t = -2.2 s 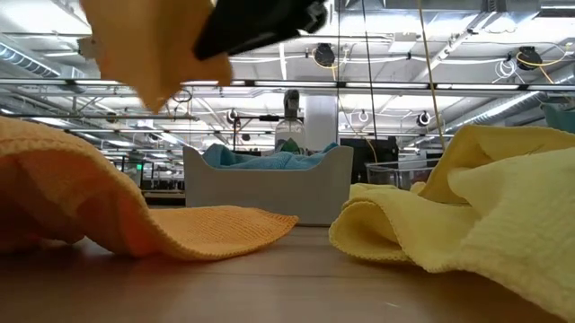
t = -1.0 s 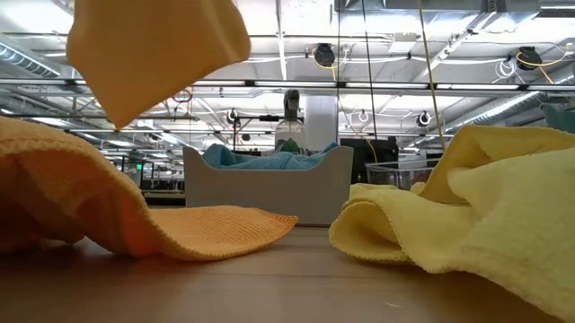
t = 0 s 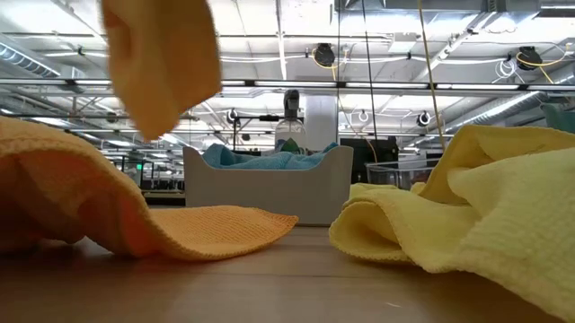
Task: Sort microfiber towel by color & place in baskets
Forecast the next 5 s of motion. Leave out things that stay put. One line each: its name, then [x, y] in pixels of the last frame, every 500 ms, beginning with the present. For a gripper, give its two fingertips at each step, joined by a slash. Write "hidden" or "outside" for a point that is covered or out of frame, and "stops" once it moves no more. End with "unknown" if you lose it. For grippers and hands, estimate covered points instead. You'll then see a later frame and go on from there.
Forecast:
orange microfiber towel: [163, 50] [208, 45] [245, 41] [246, 43] [247, 42] [249, 27] [222, 22] [208, 31] [198, 31] [227, 34] [312, 45]
robot's right gripper: outside outside outside outside outside outside outside outside outside outside [284, 6]/[288, 9]

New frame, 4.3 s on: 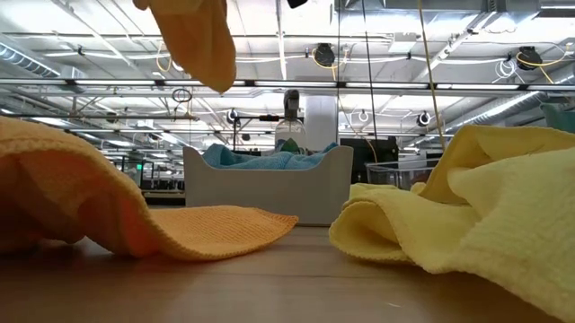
orange microfiber towel: [193, 30] [278, 41] [362, 52] [392, 57] [403, 67] [398, 96] [400, 121] [405, 146] [409, 171] [411, 178] [413, 180]
orange microfiber towel: [101, 199] [101, 199] [101, 199] [101, 199] [100, 202] [99, 213] [98, 219] [98, 223] [97, 227] [97, 184] [97, 130]
robot's left gripper: outside outside [211, 19]/[201, 6] [207, 63]/[193, 45] [137, 132]/[74, 110] [78, 207]/outside [81, 228]/outside [55, 230]/[19, 235] [46, 226]/[32, 227] [49, 210]/[39, 211] [53, 187]/[44, 188]
robot's right gripper: outside outside [360, 41]/[361, 41] [419, 45]/[420, 44] [408, 63]/[409, 60] [398, 95]/[399, 93] [405, 122]/[407, 120] [413, 161]/[415, 159] [406, 172]/[412, 167] [403, 157]/[414, 149] [395, 144]/[407, 138]

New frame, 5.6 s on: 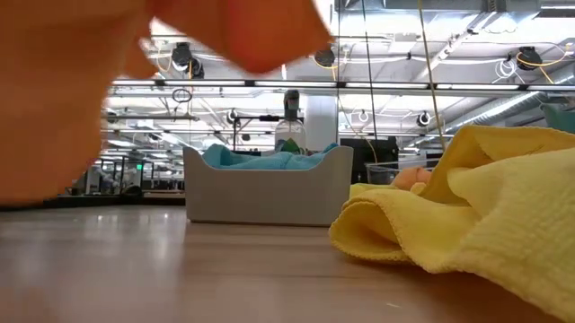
orange microfiber towel: [97, 65] [119, 26] [146, 19] [165, 19] [160, 18] [156, 17] [162, 20] [192, 40] [217, 34] [239, 14] [245, 25]
robot's right gripper: outside outside outside outside outside outside outside [214, 6]/[215, 6] outside outside outside

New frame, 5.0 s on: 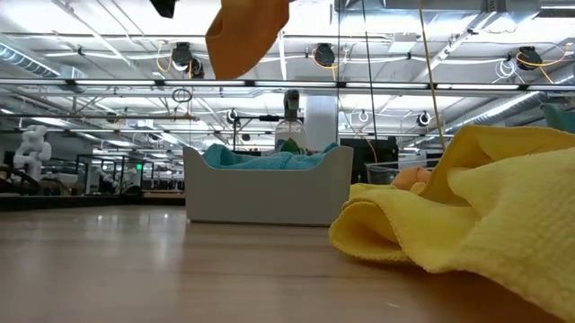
orange microfiber towel: [245, 25] [240, 18] [236, 12] [224, 6] [218, 1] [218, 3] hidden hidden hidden hidden [309, 8]
robot's left gripper: outside outside [209, 11]/[214, 2] outside outside outside outside outside outside outside outside

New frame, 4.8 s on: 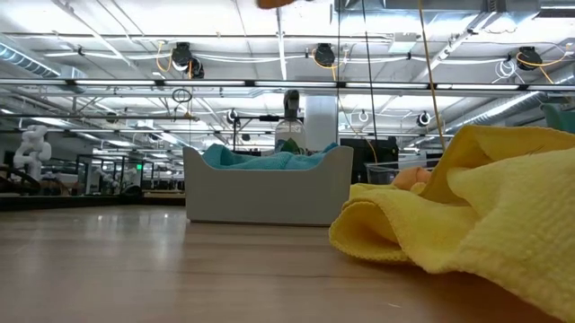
orange microfiber towel: [277, 1] [358, 20] [388, 46] [418, 72] [439, 118] [447, 153] [441, 161] [438, 169] [436, 177] stops
robot's left gripper: outside outside [208, 10]/outside outside outside [219, 4]/outside [230, 21]/[225, 13] [240, 34]/[235, 28] [241, 54]/[239, 50] [238, 65]/[235, 63] [238, 66]/[236, 64]
robot's right gripper: outside [361, 4]/[361, 6] [382, 40]/[383, 41] [418, 72]/[419, 72] [448, 118]/[449, 118] [454, 163]/[457, 162] [446, 152]/[457, 148] [454, 131]/[466, 129] [459, 155]/[460, 155] [449, 184]/[449, 184] [422, 132]/[428, 132]

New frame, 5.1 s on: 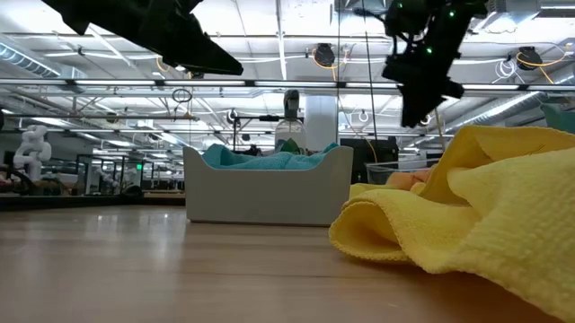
yellow microfiber towel: [367, 197] [367, 197] [367, 197] [365, 198] [355, 191] [332, 143] [305, 61] [331, 52] [327, 37] [318, 32] [280, 29]
robot's left gripper: [238, 66]/[235, 64] [237, 69]/[234, 66] [237, 69]/[234, 67] [237, 70]/[234, 68] [237, 70]/[234, 68] [237, 70]/[234, 67] [243, 25]/[240, 14] outside outside outside outside
robot's right gripper: [406, 127]/[412, 127] [356, 162]/[364, 161] [352, 183]/[362, 175] [353, 197]/[359, 187] [358, 217]/[361, 211] [351, 167]/[351, 167] [335, 36]/[335, 36] outside outside outside outside

